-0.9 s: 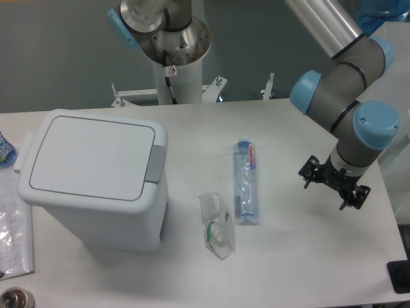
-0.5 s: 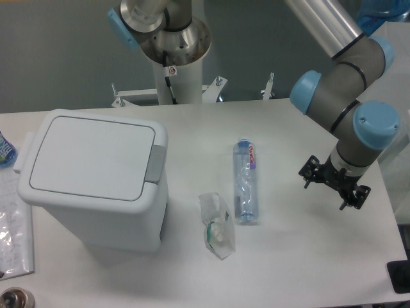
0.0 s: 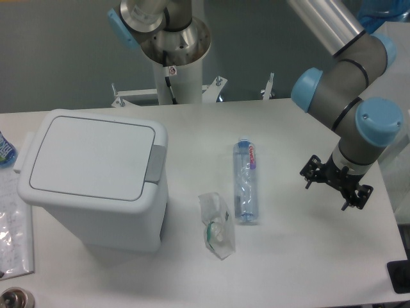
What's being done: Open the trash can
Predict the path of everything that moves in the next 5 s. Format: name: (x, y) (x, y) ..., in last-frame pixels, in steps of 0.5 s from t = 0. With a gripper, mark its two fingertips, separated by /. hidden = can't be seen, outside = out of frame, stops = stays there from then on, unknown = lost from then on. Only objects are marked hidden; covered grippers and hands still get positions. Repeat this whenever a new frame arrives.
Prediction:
white trash can lid: (92, 158) (92, 158) (92, 158) (92, 158) (92, 158) (92, 158) (92, 158) (92, 158) (89, 156) (59, 141) (32, 128)
gripper: (337, 213)/(303, 194) (324, 217)/(289, 198) (298, 235)/(258, 219) (271, 228)/(225, 211) (239, 212)/(190, 196) (202, 201)/(157, 184) (193, 195)/(148, 177) (194, 196)/(149, 178) (195, 198)/(150, 180) (194, 199)/(150, 182) (218, 202)/(171, 185)

